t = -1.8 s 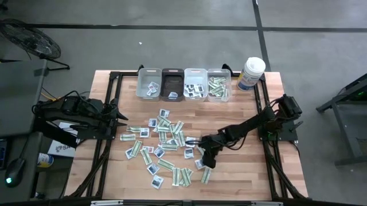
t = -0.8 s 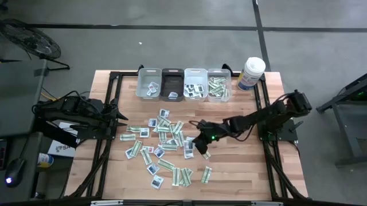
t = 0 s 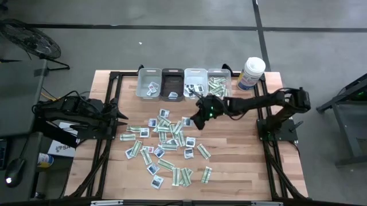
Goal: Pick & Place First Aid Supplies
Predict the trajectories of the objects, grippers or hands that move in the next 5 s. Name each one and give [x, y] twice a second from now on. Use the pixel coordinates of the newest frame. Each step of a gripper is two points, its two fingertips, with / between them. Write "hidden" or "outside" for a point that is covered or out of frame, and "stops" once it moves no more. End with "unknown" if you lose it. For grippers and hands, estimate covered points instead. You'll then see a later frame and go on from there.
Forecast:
white square wipe packet: [186, 121] [191, 96] [195, 88] [196, 87] stops
robot's left gripper: [129, 119]/[128, 124] [131, 114]/[131, 118] [131, 107]/[132, 111] [131, 105]/[132, 109] [131, 105]/[132, 109] [131, 109]/[132, 113] [132, 115]/[131, 120] [131, 120]/[130, 125] [130, 122]/[129, 127] stops
robot's right gripper: [190, 119]/[190, 119] [194, 92]/[194, 92] [202, 83]/[202, 83] [201, 84]/[201, 84] [201, 85]/[202, 85] [199, 84]/[202, 84] [198, 84]/[200, 83] [200, 117]/[201, 115] [205, 141]/[207, 138] [204, 159]/[205, 154] [208, 159]/[207, 154]

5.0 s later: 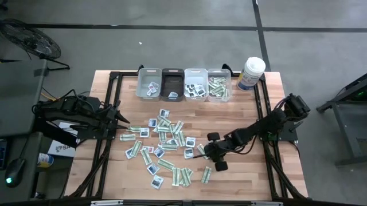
green wrapped bandage: [204, 151] [204, 151] [204, 151] [205, 152] [206, 152] [207, 147] [207, 139] [216, 115] [219, 99] [220, 85] [217, 84]
robot's left gripper: [130, 124]/[128, 128] [130, 125]/[128, 130] [130, 123]/[129, 127] [131, 122]/[129, 126] [131, 121]/[129, 126] [131, 121]/[129, 126] [131, 121]/[129, 125] [131, 120]/[130, 125] [131, 119]/[130, 123] [131, 115]/[131, 120] [132, 114]/[131, 119]
robot's right gripper: [208, 159]/[207, 154] [210, 156]/[207, 151] [210, 160]/[205, 154] [213, 160]/[209, 155] [213, 156]/[211, 154] [209, 154]/[209, 154] [207, 139]/[207, 139] [217, 115]/[217, 115] [220, 98]/[220, 98] [220, 87]/[220, 87] [218, 84]/[218, 84]

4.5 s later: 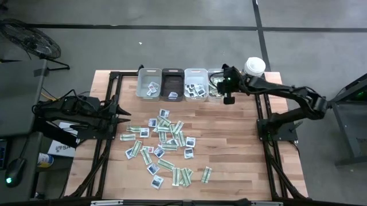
robot's right gripper: [220, 87]/[220, 87] [218, 84]/[218, 84] [218, 86]/[218, 82] [213, 92]/[214, 86] [207, 120]/[208, 114] [210, 153]/[210, 147] [209, 170]/[210, 164] [208, 173]/[209, 168] [209, 172]/[210, 167] [209, 169]/[210, 164] [210, 166]/[210, 166]

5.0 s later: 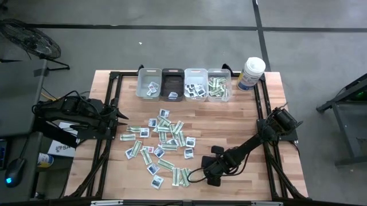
green wrapped bandage: [208, 174] hidden hidden hidden hidden hidden hidden hidden [219, 85] stops
robot's left gripper: [129, 120]/[127, 124] [129, 120]/[127, 124] [128, 120]/[127, 124] [128, 120]/[127, 124] [128, 120]/[127, 125] [128, 120]/[127, 124] [129, 120]/[127, 124] [133, 116]/[132, 121] [133, 112]/[133, 117] stops
robot's right gripper: [210, 166]/[210, 166] [207, 168]/[207, 168] [203, 167]/[203, 167] [203, 148]/[203, 148] [201, 138]/[201, 138] [214, 114]/[214, 114] [222, 95]/[222, 95] [226, 85]/[226, 85] [224, 86]/[224, 86] [219, 88]/[224, 87] [209, 99]/[213, 96]

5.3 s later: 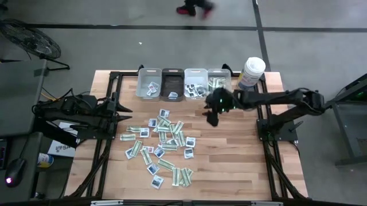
white square wipe packet: [190, 142] [190, 142] [190, 142] [190, 142] [190, 142] [190, 142] [190, 142] [190, 142] [191, 141] [191, 135] [190, 120]
robot's right gripper: [202, 114]/[204, 108] [196, 135]/[196, 128] [192, 143]/[195, 138] [192, 140]/[197, 139] [192, 140]/[197, 139] [191, 140]/[194, 136] [191, 140]/[192, 134] [191, 143]/[192, 137] [196, 142]/[196, 137] [194, 135]/[195, 134] [191, 118]/[191, 118]

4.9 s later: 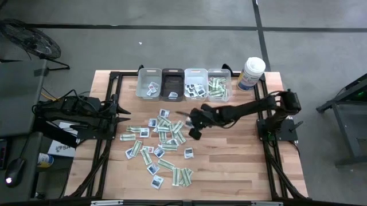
white square wipe packet: [190, 122] [190, 111] [191, 100] [192, 89] stops
robot's right gripper: [191, 123]/[191, 123] [193, 99]/[194, 99] [198, 84]/[199, 84] [197, 88]/[197, 88] [195, 90]/[198, 89] [192, 94]/[195, 92] [189, 97]/[191, 95] [186, 125]/[187, 122] [188, 149]/[189, 144] [189, 157]/[189, 151] [190, 154]/[190, 147]

